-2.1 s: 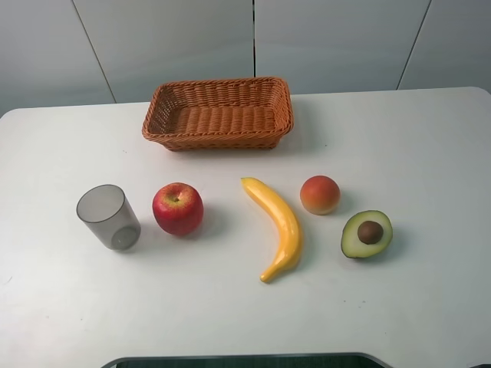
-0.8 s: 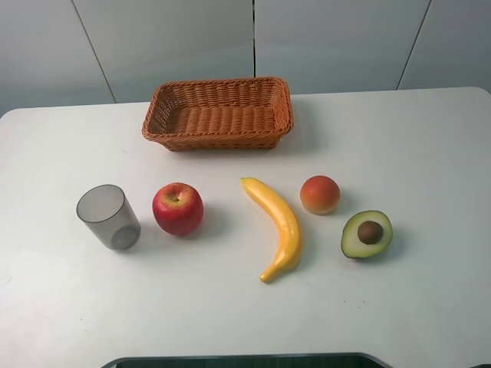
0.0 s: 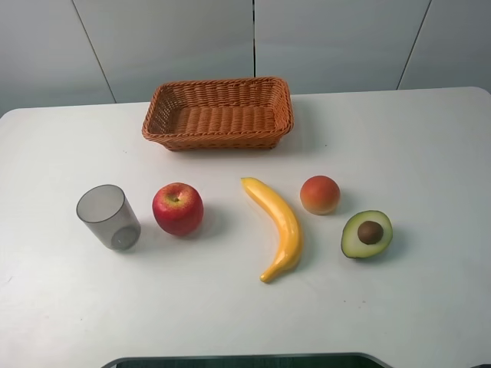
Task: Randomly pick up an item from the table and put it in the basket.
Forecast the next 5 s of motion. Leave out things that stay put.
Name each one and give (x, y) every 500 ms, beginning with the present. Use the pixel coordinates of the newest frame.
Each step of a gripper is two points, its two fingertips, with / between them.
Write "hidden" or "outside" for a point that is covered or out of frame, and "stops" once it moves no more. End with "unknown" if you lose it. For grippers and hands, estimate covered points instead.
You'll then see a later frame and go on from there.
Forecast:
red apple: (178, 209) (178, 209) (178, 209) (178, 209) (178, 209) (178, 209) (178, 209) (178, 210) (181, 208) (185, 202) (214, 164)
black robot gripper: outside (338, 195)/(393, 169) (233, 231)/(269, 180) (178, 228)/(213, 178) (156, 228)/(193, 180) (156, 232)/(193, 185) (160, 237)/(193, 191) (162, 235)/(190, 194) (165, 230)/(192, 192) (168, 223)/(197, 185) (196, 180)/(227, 146)

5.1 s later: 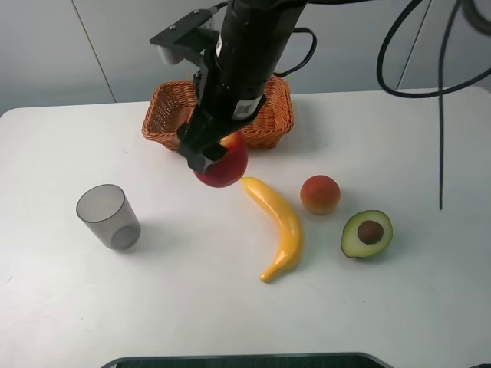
red apple: (219, 157) (278, 107) (302, 76) (296, 38) (267, 63) (258, 77) (251, 85) (246, 92) (252, 99) (263, 99) (264, 99)
black robot gripper: (202, 172)/(233, 139) (253, 111)/(298, 90) (277, 76)/(326, 64) (274, 34)/(322, 27) (247, 60)/(289, 55) (239, 77)/(278, 72) (234, 87)/(271, 81) (232, 85)/(277, 78) (241, 86)/(292, 78) (313, 96)/(363, 88) (435, 107)/(482, 102)

